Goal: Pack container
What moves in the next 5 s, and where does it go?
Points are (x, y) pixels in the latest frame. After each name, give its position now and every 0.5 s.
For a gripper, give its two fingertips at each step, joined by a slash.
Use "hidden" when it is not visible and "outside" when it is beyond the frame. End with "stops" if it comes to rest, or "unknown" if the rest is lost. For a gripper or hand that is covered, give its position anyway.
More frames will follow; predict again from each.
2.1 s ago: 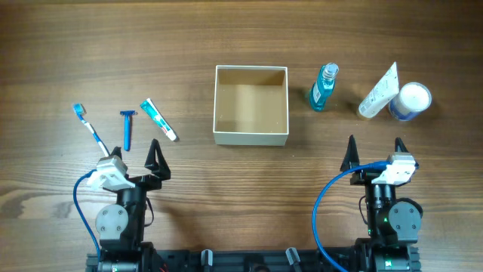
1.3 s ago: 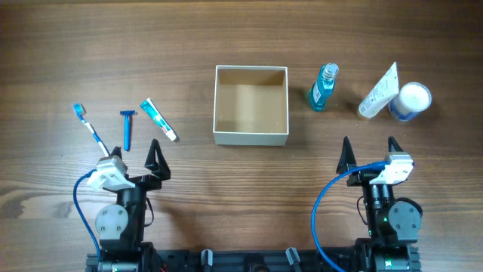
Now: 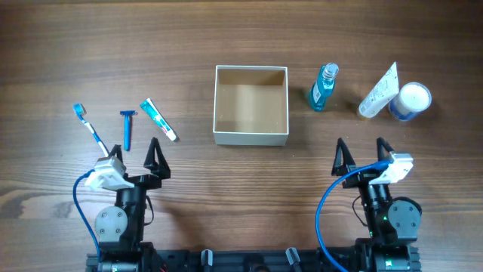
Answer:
teal mouthwash bottle: (323, 88) (323, 88) (323, 88) (323, 88) (323, 88) (323, 88) (323, 88) (323, 88) (312, 70) (277, 56) (232, 85)
robot's left gripper: (119, 145)/(154, 139) (115, 134)/(151, 124) (118, 124)/(155, 109) stops
robot's right gripper: (341, 141)/(377, 139) (343, 105)/(383, 103) (337, 88)/(378, 84) (321, 65)/(359, 66) (310, 72)/(346, 73) (310, 76)/(341, 77) (318, 77)/(334, 78) (320, 78)/(333, 78) (329, 62)/(344, 62) (251, 55)/(267, 53) (224, 75)/(238, 74)

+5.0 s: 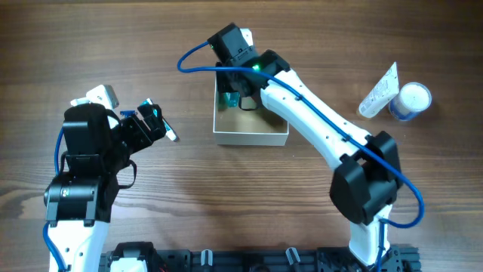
white lotion tube: (380, 93) (380, 93) (380, 93) (380, 93) (379, 93) (377, 94) (361, 75) (294, 63) (264, 76) (255, 76) (252, 76)
robot's right gripper: (224, 75)/(238, 74) (216, 77)/(244, 75) (292, 30)/(340, 36) (372, 69)/(415, 81) (365, 84)/(393, 91) (381, 88)/(383, 88) (366, 72)/(369, 72) (284, 62)/(287, 62) (266, 72)/(268, 72) (253, 68)/(269, 68) (259, 53)/(291, 51)

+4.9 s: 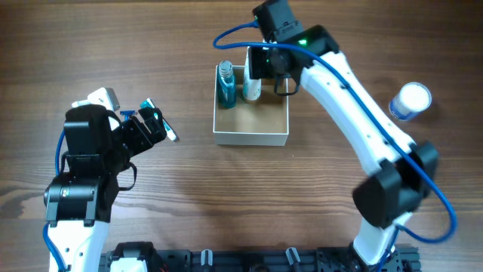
round white and blue jar: (410, 101) (410, 101) (410, 101) (410, 101) (410, 101) (410, 101) (410, 101) (384, 69) (318, 69) (278, 85) (274, 96)
robot's right gripper: (252, 64)/(275, 63) (398, 39)/(439, 62) (416, 79)/(447, 103) (408, 85)/(438, 107) (407, 82)/(437, 104) (399, 90)/(428, 111) (401, 93)/(424, 109) (395, 77)/(421, 91) (278, 63)/(310, 57) (264, 88)/(293, 82) (262, 96)/(289, 91)

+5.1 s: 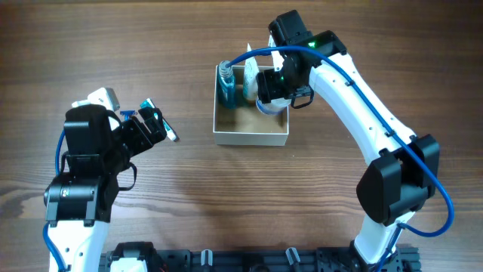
round white and blue jar: (274, 97) (266, 108) (258, 119) stops
robot's right gripper: (262, 96)/(289, 91) (259, 97)/(292, 91) (261, 93)/(291, 88) (244, 115)/(245, 115) (231, 115)/(232, 115) (239, 113)/(239, 113) (240, 114)/(240, 114) (241, 116)/(241, 116) (237, 117)/(237, 116) stops

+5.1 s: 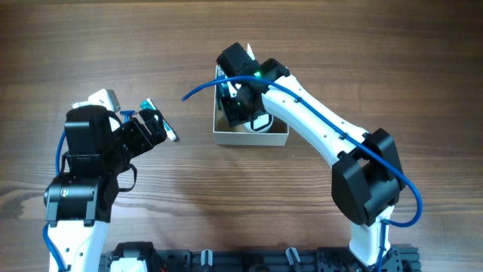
round white and blue jar: (258, 119) (261, 118) (267, 116) stops
small toothpaste tube: (158, 119) (158, 119) (158, 119) (158, 119) (158, 119) (158, 119) (158, 119) (162, 113) (172, 96) (181, 80) hidden
robot's left gripper: (123, 130)/(159, 114) (123, 130)/(159, 114) (123, 130)/(159, 114) (123, 130)/(159, 114) (123, 131)/(159, 114) (131, 107)/(161, 82) (148, 126)/(173, 102) (151, 131)/(174, 110) (162, 124)/(164, 123) (185, 81)/(185, 81) (240, 103)/(240, 103)
robot's right gripper: (234, 118)/(234, 118) (240, 117)/(240, 117) (251, 115)/(251, 115) (246, 113)/(247, 113) (309, 70)/(350, 77) (328, 92)/(367, 98) (336, 90)/(375, 98) stops

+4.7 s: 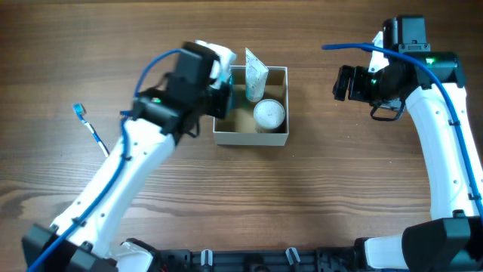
robot's left gripper: (222, 90)/(222, 90) (241, 104)/(241, 105) (229, 94)/(250, 118) (131, 84)/(177, 81) (98, 119)/(127, 96) (110, 134)/(139, 113) (111, 142)/(139, 124) (116, 143)/(135, 131) (126, 137)/(126, 137) (151, 87)/(151, 87) (236, 109)/(236, 109)

